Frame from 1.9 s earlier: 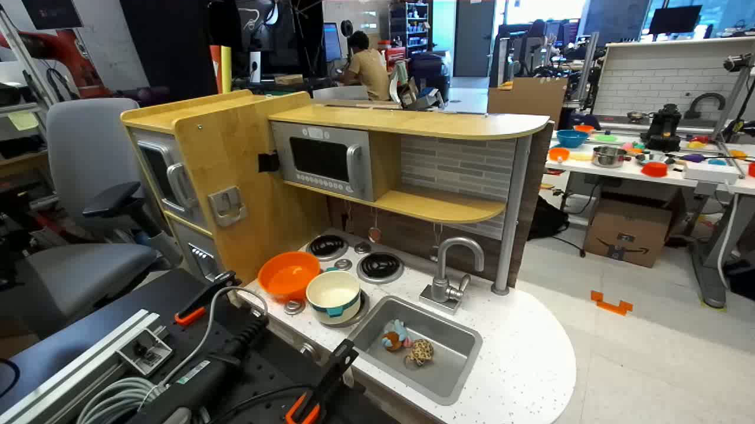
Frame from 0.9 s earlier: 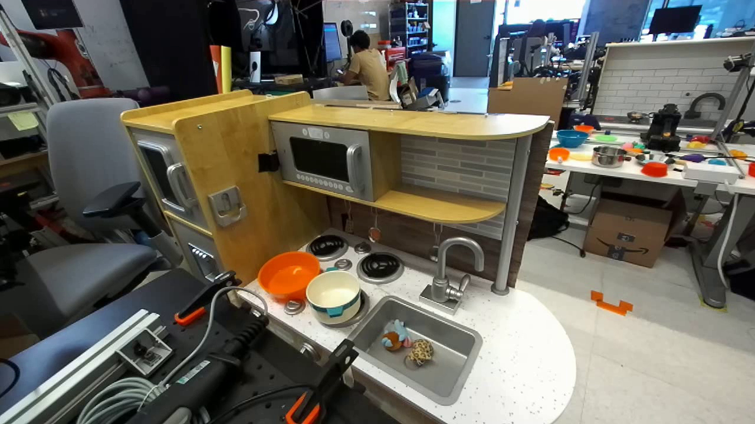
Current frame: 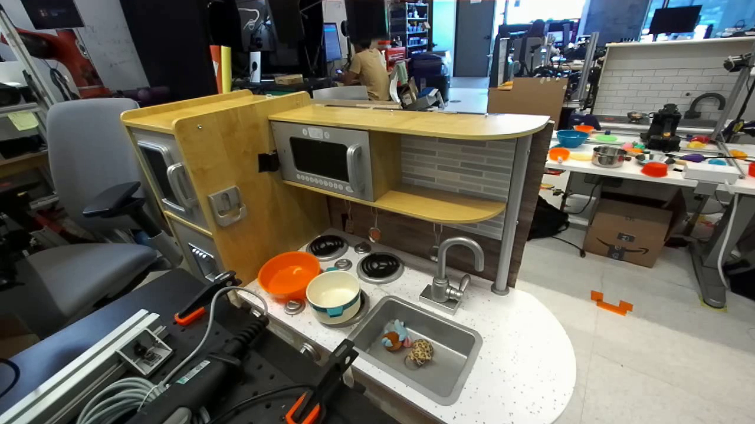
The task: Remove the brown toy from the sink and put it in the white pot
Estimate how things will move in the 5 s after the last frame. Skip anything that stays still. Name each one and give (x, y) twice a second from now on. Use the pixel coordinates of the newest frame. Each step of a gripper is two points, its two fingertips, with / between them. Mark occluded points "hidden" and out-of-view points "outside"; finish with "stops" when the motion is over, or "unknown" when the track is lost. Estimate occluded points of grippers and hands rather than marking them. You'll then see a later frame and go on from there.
brown leopard-spotted plush toy: (419, 352) (419, 352) (419, 352) (419, 352) (419, 352) (419, 352) (419, 352) (419, 352) (420, 353) (426, 350) (432, 324)
gripper: (369, 23)/(292, 31) (401, 177)/(338, 154) (415, 267)/(364, 238) (427, 301)/(384, 276) (438, 320)/(399, 299) (442, 341)/(404, 322) (443, 352)/(406, 338) (448, 362)/(410, 349) (441, 370)/(412, 361) (433, 366)/(423, 364) (441, 333)/(434, 331)

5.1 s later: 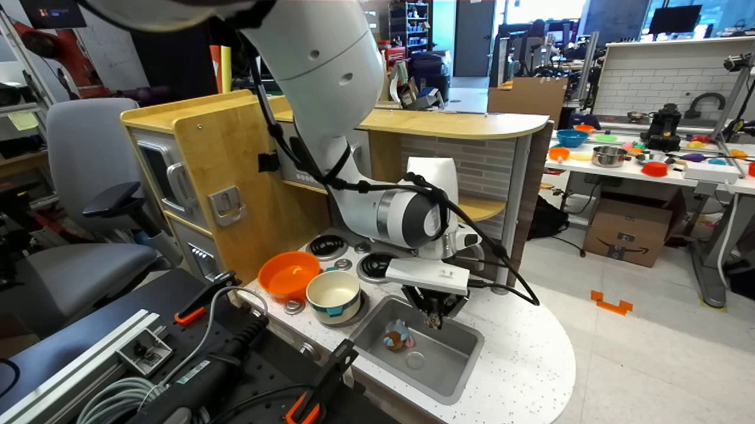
brown leopard-spotted plush toy: (434, 317) (411, 297) (355, 290) (329, 275) (302, 260) (313, 272) (329, 290) (333, 291) (337, 292) stops
gripper: (441, 327)/(434, 325) (421, 307)/(413, 306) (366, 303)/(358, 301) (318, 283)/(310, 282) (312, 271)/(304, 270) (320, 280)/(313, 279) (337, 298)/(330, 298) (341, 301)/(334, 301) (351, 290)/(324, 290) (361, 279)/(323, 278) (368, 271)/(322, 267)

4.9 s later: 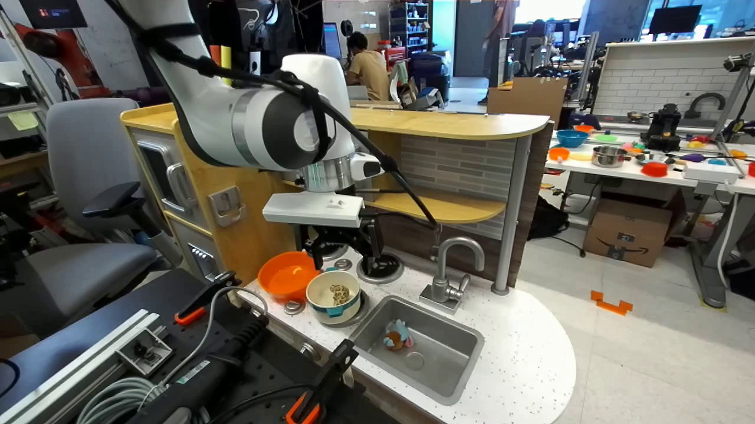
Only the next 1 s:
gripper: (367, 272)/(322, 268) (375, 251)/(323, 235) (380, 216)/(318, 197)

